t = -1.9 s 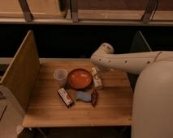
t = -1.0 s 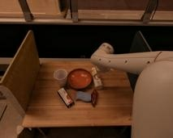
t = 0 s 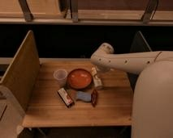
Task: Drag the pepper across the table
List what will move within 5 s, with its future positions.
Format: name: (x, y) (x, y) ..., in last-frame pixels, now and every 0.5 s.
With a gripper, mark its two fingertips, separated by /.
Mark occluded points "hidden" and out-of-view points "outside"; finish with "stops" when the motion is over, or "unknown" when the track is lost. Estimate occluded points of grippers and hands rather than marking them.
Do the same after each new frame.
robot's right gripper: (94, 76)/(111, 71) (93, 75)/(110, 72) (91, 82)/(109, 82) (94, 87)/(112, 88) (92, 93)/(109, 94) (91, 94)/(108, 95) (92, 94)/(108, 95) (90, 97)/(106, 97) (89, 95)/(106, 96) (92, 95)/(109, 95) (92, 97)/(108, 98)

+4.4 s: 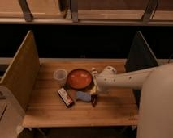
dark red pepper: (94, 98) (96, 98) (97, 98) (98, 99) (96, 99) (93, 100) (96, 100) (102, 100) (105, 99) stops
robot's right gripper: (92, 94)/(108, 94) (92, 97)/(109, 97) (93, 97)/(107, 98) (97, 97)/(102, 97) (95, 97)/(96, 97) (92, 97)/(93, 97) (100, 99)/(101, 100) (108, 99)/(109, 99) (112, 99)/(113, 100) (112, 98)/(113, 98) (118, 95)/(119, 95)

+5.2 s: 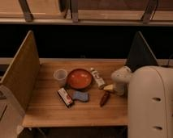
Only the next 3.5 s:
dark red pepper: (105, 99) (107, 101) (108, 102) (114, 99) (120, 95) (120, 95) (121, 95) (122, 96)
robot's right gripper: (118, 95)/(119, 96) (110, 99)/(111, 100) (110, 103)/(111, 104) (116, 98)/(117, 98) (121, 97)/(123, 97) (119, 97)/(126, 98) (114, 97)/(131, 99) (115, 97)/(132, 99)

